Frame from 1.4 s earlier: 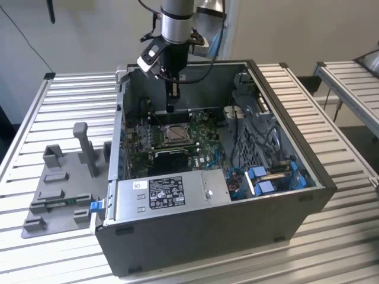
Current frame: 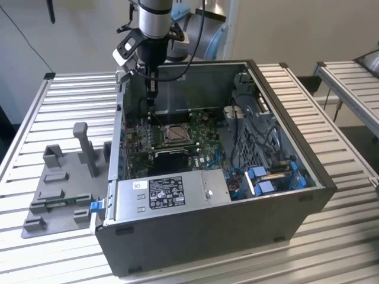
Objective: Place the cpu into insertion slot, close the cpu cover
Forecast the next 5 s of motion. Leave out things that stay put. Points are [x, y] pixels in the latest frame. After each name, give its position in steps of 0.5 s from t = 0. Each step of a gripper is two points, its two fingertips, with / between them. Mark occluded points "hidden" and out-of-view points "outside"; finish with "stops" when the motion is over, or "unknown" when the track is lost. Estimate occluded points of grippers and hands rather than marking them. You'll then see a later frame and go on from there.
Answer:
black robot gripper: [150, 106]/[151, 103] [149, 108]/[150, 105] [148, 110]/[149, 107] [147, 112]/[147, 108] [146, 113]/[147, 110] [146, 115]/[147, 111] [145, 116]/[146, 113] [145, 118]/[146, 114] [147, 117]/[148, 114] [150, 115]/[151, 112] [151, 112]/[152, 108]

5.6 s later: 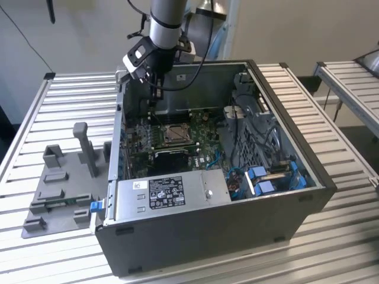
black robot gripper: [152, 108]/[153, 105] [151, 108]/[152, 105] [148, 111]/[149, 108] stops

